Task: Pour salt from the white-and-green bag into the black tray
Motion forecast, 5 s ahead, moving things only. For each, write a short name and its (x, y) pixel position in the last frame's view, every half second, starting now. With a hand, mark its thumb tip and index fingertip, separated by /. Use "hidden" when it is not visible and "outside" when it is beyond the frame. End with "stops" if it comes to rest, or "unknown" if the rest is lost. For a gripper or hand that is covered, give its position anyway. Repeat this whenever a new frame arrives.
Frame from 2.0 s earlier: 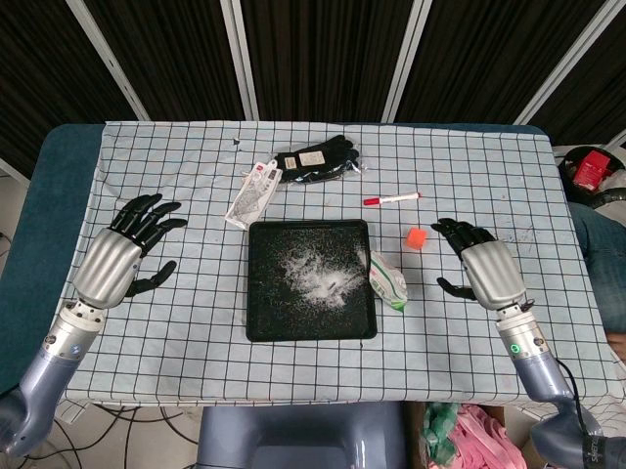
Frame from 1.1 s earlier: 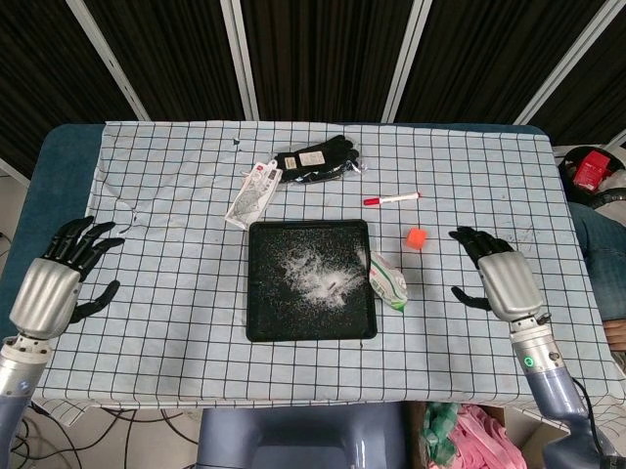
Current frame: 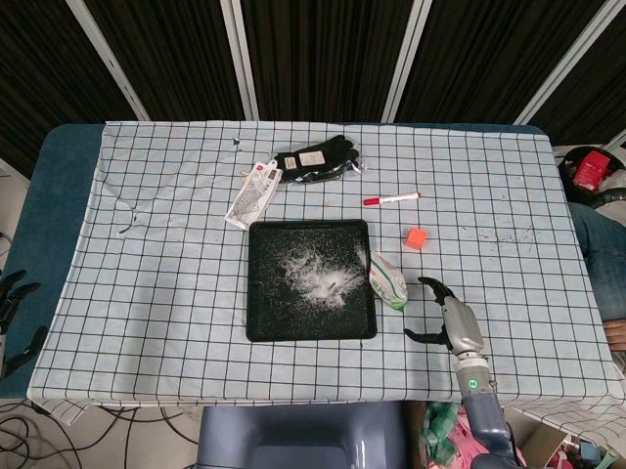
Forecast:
white-and-green salt bag: (388, 280) (388, 280) (388, 280) (389, 280) (402, 274) (399, 273) (402, 267) (411, 261) (377, 275) (362, 277) (359, 274)
left robot hand: (45, 327)/(40, 285) (39, 326)/(33, 283) (36, 325)/(29, 282) (33, 323)/(26, 281) (32, 323)/(24, 281) (31, 323)/(23, 281) (27, 323)/(19, 281) (29, 323)/(22, 282) (25, 322)/(18, 280) stops
right robot hand: (404, 330)/(419, 278) (387, 314)/(403, 264) (376, 302)/(393, 255) (374, 294)/(396, 255) (377, 268)/(402, 250) (377, 267)/(400, 252) (383, 275)/(403, 249) (396, 274)/(408, 240) (375, 289)/(370, 251) (370, 291)/(358, 259) (370, 288)/(356, 260)

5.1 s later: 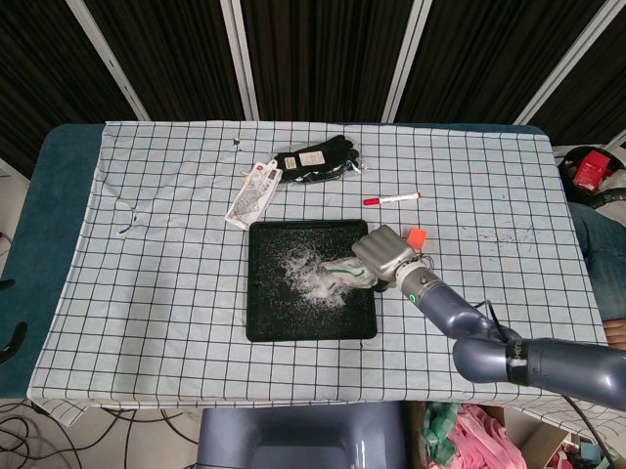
white-and-green salt bag: (359, 274) (360, 271) (361, 271) (363, 271) (363, 274) (355, 274) (352, 274) (341, 275) (329, 276) (336, 268) (366, 251)
right robot hand: (370, 287)/(356, 260) (373, 282)/(355, 260) (373, 281)/(355, 261) (374, 279)/(354, 261) (373, 280)/(350, 264) (365, 281)/(340, 266) (361, 281)/(337, 267) (351, 286)/(330, 266) (336, 292)/(326, 262) (330, 284)/(338, 250) (351, 266)/(356, 222)

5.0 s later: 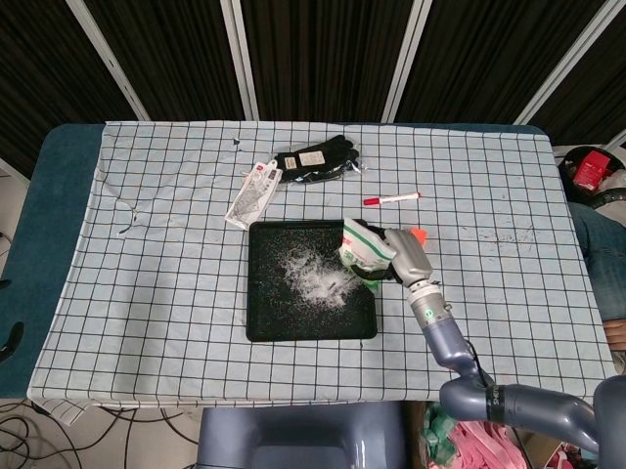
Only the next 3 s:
white-and-green salt bag: (366, 251) (402, 256) (404, 271) (400, 267) (389, 270) stops
right robot hand: (351, 266)/(356, 222) (386, 270)/(399, 235) (390, 283)/(402, 251) (385, 279)/(398, 247) (378, 282)/(389, 248) (377, 291)/(383, 242) (420, 290)/(426, 237)

